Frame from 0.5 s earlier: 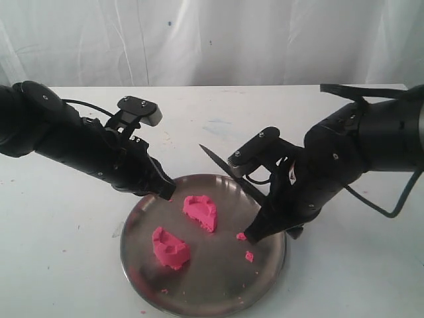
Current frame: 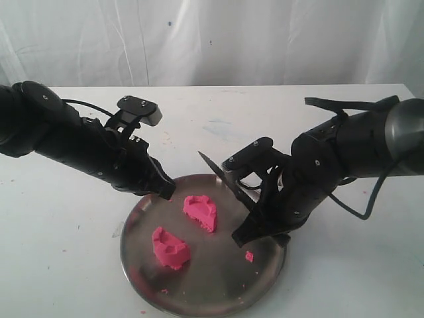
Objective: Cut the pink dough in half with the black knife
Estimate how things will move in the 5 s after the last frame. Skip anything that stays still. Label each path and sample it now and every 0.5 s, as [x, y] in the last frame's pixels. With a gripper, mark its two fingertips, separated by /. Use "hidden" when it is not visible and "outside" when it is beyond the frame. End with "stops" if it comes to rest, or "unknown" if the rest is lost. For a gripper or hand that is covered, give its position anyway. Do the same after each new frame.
black knife: [242, 198] [240, 202] [237, 206] [235, 209] stops
robot's left gripper: [171, 188]/[172, 189] [171, 190]/[173, 191] [171, 190]/[173, 191] [171, 186]/[173, 187] [98, 167]/[100, 167] [13, 144]/[16, 143] outside outside stops
robot's right gripper: [260, 232]/[270, 226] [255, 244]/[265, 238] [250, 248]/[268, 236] [247, 218]/[265, 205] [341, 166]/[341, 166] [386, 107]/[387, 107] outside outside outside outside outside

